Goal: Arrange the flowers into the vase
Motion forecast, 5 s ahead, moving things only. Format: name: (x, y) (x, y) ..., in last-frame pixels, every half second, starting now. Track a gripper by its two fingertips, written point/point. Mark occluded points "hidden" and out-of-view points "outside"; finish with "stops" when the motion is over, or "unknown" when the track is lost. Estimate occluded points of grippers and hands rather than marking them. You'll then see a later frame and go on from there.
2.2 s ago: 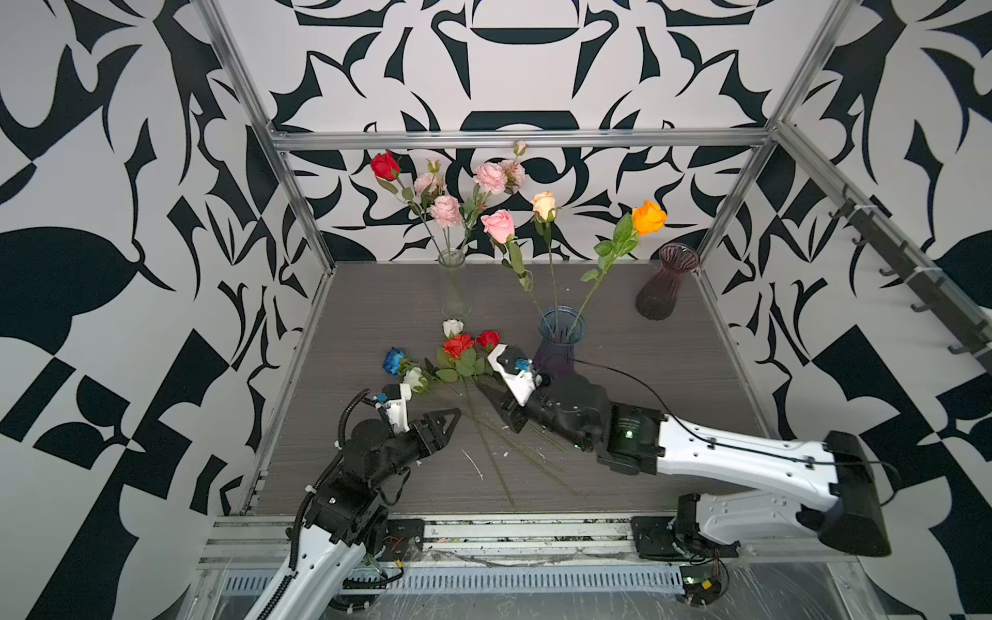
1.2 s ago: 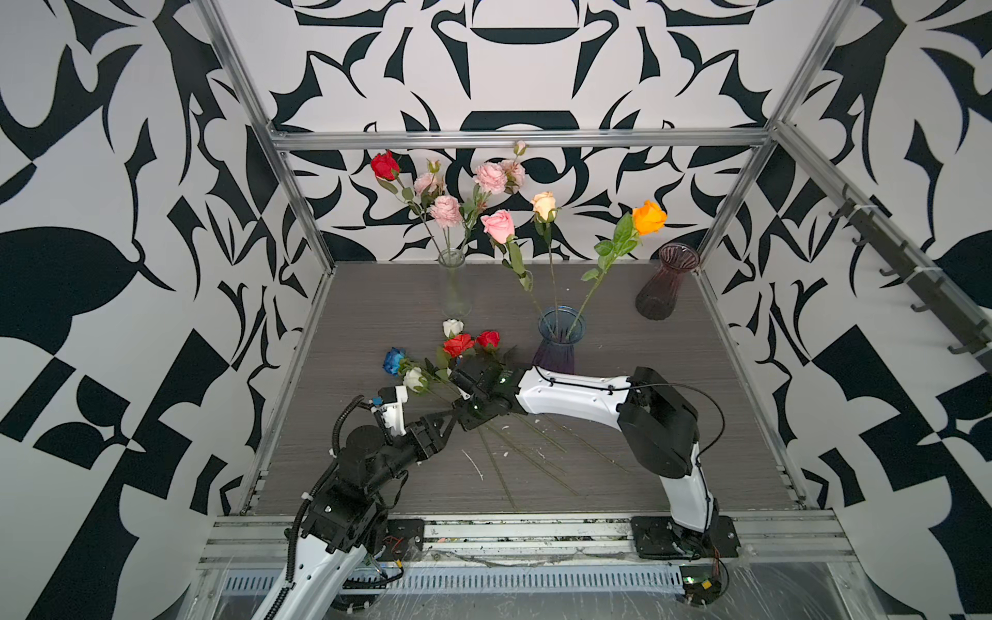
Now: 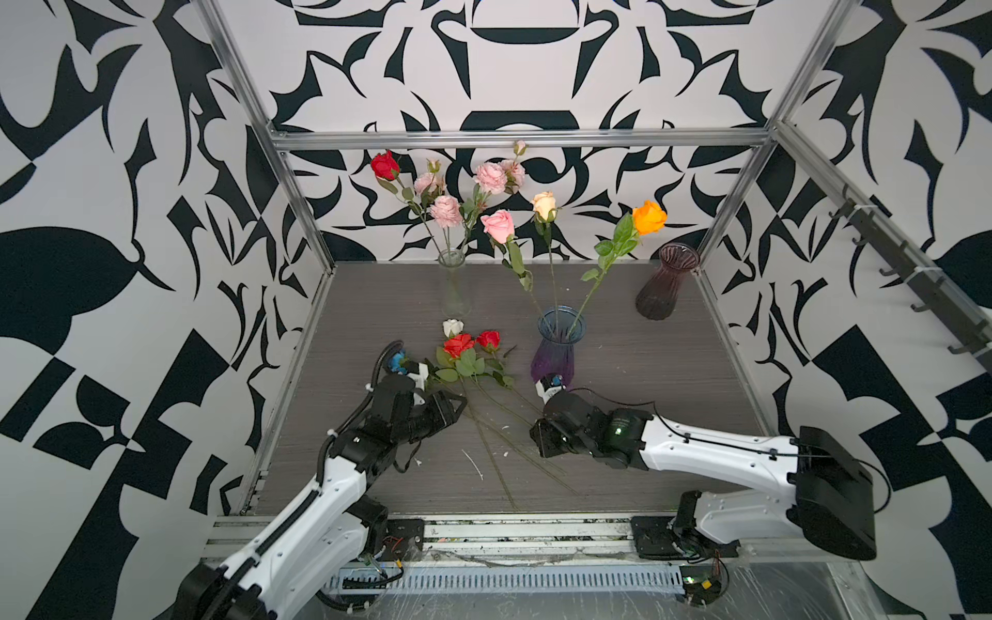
leafy white rose: (471, 397) (471, 397) (471, 397) (471, 397) (475, 393) (471, 373) (454, 325) (437, 209) (577, 198) (574, 226) (572, 254)
robot's left gripper: (452, 408)/(465, 400) (457, 403)/(472, 397) (461, 409)/(471, 406) (473, 404)/(477, 403) (476, 401)/(477, 400) (469, 381)/(470, 381) (458, 353)/(459, 352) (464, 246)/(465, 246) (567, 241)/(568, 242) (563, 262)/(564, 262) (561, 271)/(567, 275)
robot's right gripper: (531, 434)/(540, 432) (533, 434)/(543, 432) (542, 430)/(561, 426) (543, 430)/(564, 428) (543, 429)/(564, 428) (539, 427)/(560, 426) (550, 425)/(571, 424) (585, 419)/(612, 410) (578, 441)/(609, 425) stops

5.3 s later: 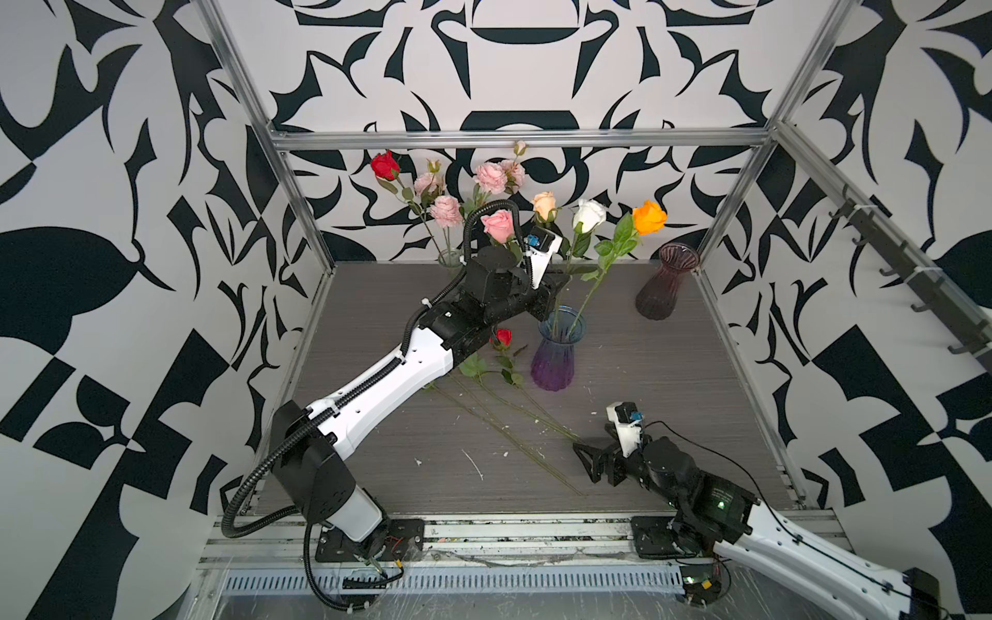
leafy white rose: (570, 271) (570, 265) (564, 263) (563, 263) (563, 263) (563, 263) (565, 261) (577, 251) (604, 220) (615, 210) (615, 211)
blue and purple glass vase: (556, 349) (556, 349) (556, 349) (556, 349) (556, 349) (555, 349) (558, 346) (568, 333) (589, 297) (599, 284) (597, 285)
robot's left gripper: (562, 273)/(568, 277) (561, 270)/(574, 278) (557, 267)/(571, 276) (454, 297)/(477, 311) (361, 399)/(383, 408) (369, 411)/(392, 417) (372, 413)/(394, 418) (372, 413)/(394, 418) (376, 409)/(399, 413) stops
robot's right gripper: (574, 447)/(603, 430) (574, 448)/(603, 430) (573, 450)/(603, 432) (583, 417)/(616, 400) (551, 372)/(586, 351) (539, 354)/(572, 335) (542, 337)/(569, 327) (556, 318)/(582, 312) (581, 280)/(606, 278) (590, 267)/(613, 265) (584, 272)/(616, 269)

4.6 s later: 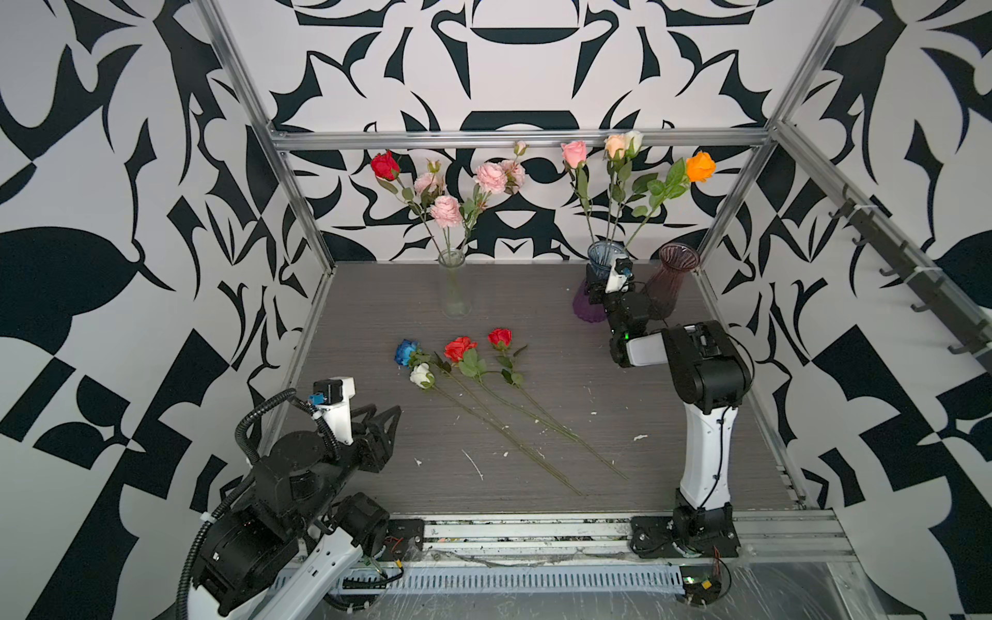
dark red glass vase: (665, 282) (665, 282) (665, 282) (665, 282) (665, 282) (665, 282) (666, 283) (662, 318) (626, 347) (573, 369) (560, 372)
robot's right gripper: (589, 267)/(613, 265) (584, 274)/(617, 271) (594, 272)/(629, 269) (620, 256)/(658, 257) (702, 220)/(720, 240) (682, 260)/(693, 281) (686, 268)/(690, 278) (686, 315)/(687, 317) (653, 347)/(654, 349) (596, 367)/(598, 368) (547, 374)/(549, 375)

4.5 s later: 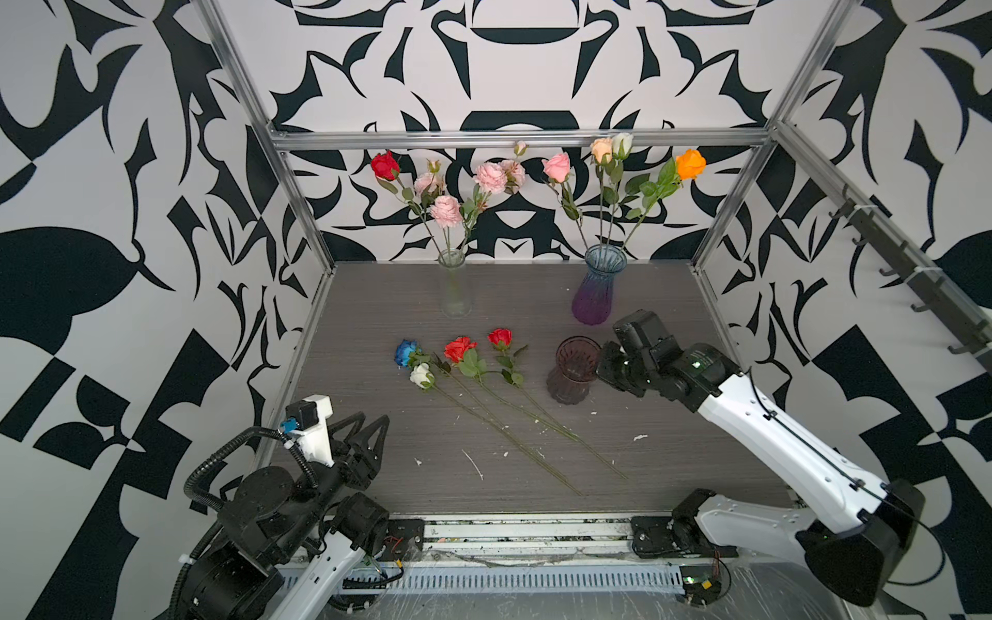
blue rose: (463, 398) (462, 399) (461, 399) (460, 400) (460, 400) (460, 400) (460, 400) (460, 400) (461, 400) (458, 385) (447, 351)
white rose with bare stem: (488, 423) (487, 425) (485, 426) (484, 428) (484, 428) (484, 428) (484, 428) (484, 428) (484, 428) (467, 437) (425, 462)
large red rose: (498, 392) (489, 394) (481, 397) (474, 398) (474, 398) (474, 398) (474, 398) (474, 398) (475, 398) (482, 398) (492, 397)
small red rose: (533, 392) (519, 398) (505, 403) (494, 408) (494, 408) (494, 408) (494, 408) (494, 408) (495, 408) (500, 409) (511, 409)
dark red glass vase: (573, 369) (560, 372) (547, 374) (535, 381) stops
robot's left gripper: (363, 414)/(386, 418) (363, 414)/(386, 417) (362, 414)/(386, 417) (362, 414)/(385, 417) (362, 414)/(386, 416) (366, 410)/(393, 413) (436, 403)/(460, 402) (463, 410)/(474, 408) (460, 399)/(472, 398) (464, 393)/(465, 392) (449, 355)/(450, 355)
robot's right gripper: (596, 367)/(598, 368) (547, 374)/(549, 375) (523, 365)/(525, 366) (556, 374)/(558, 375) (548, 371)/(558, 376) (568, 349)/(577, 351) (609, 428)/(617, 429) (619, 448)/(627, 449) (610, 441)/(618, 440) stops

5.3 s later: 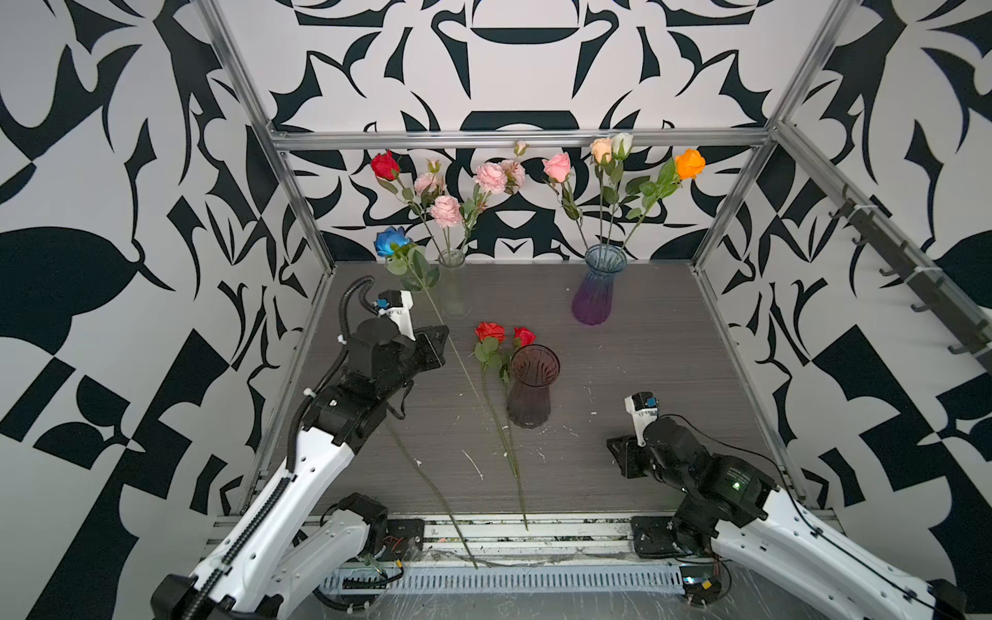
blue rose: (440, 321) (432, 253) (455, 222) (508, 259) (519, 295) (505, 296) stops
robot's left gripper: (446, 329)/(446, 328) (449, 256)/(450, 256) (456, 241)/(456, 241) (531, 296)/(534, 298) (519, 300)/(532, 305) (463, 339)/(474, 340) (400, 418)/(412, 409) (390, 429)/(398, 423) (389, 436)/(397, 430) (395, 433)/(398, 430) (396, 427)/(398, 425)

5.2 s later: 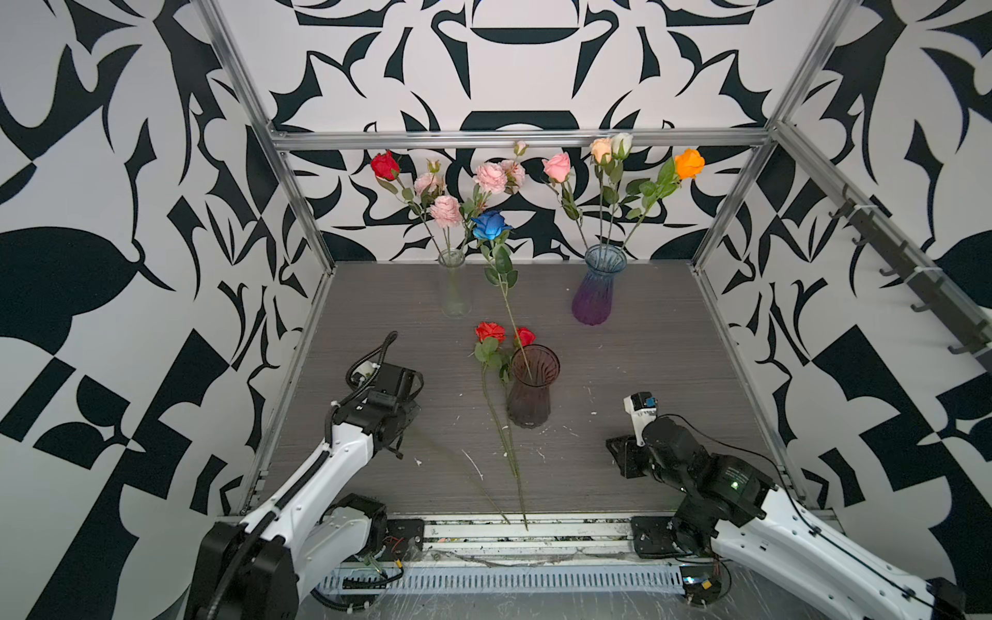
white rose with bare stem: (425, 437) (419, 386) (415, 304) (424, 279) (449, 265) (511, 254) (539, 276) (541, 314) (564, 320) stops
robot's left gripper: (398, 414)/(399, 413) (395, 367)/(396, 366) (392, 288)/(393, 287) (400, 258)/(401, 258) (428, 244)/(429, 243) (521, 249)/(522, 249) (543, 272)/(545, 273) (531, 277)/(542, 284) (500, 289)/(515, 297) (430, 332)/(471, 338) (457, 368)/(483, 370)

